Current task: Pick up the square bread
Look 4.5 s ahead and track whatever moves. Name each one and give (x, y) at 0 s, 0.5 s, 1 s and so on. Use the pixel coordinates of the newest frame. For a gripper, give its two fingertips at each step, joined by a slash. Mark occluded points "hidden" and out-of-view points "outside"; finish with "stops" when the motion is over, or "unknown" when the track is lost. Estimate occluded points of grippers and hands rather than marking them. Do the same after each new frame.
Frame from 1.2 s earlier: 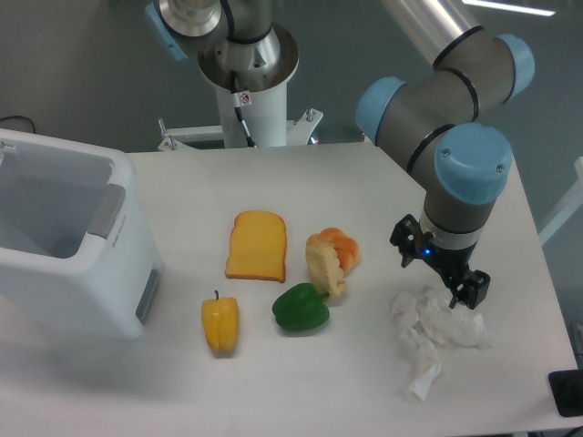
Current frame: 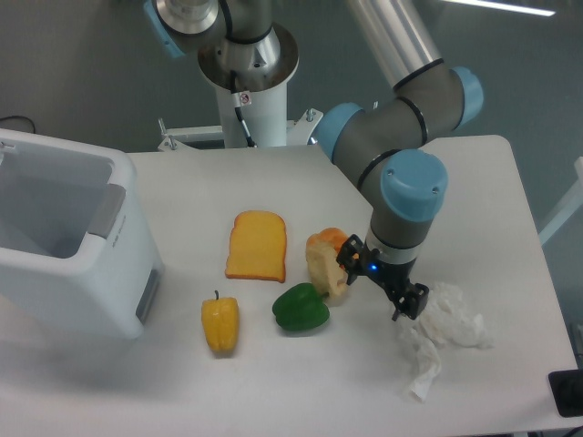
pale square bread slice: (325, 269) (325, 269) (325, 269) (325, 269) (325, 269) (329, 271) (345, 278) (372, 290) (399, 291) (411, 284)
gripper: (394, 316)/(353, 283) (377, 286)/(332, 259) (356, 262)/(309, 244) (343, 259)/(298, 241) (327, 256)/(316, 252) (326, 254)/(322, 253) (341, 256)/(341, 256) (371, 274)/(371, 274) (403, 270)/(403, 270) (430, 251)/(430, 251)

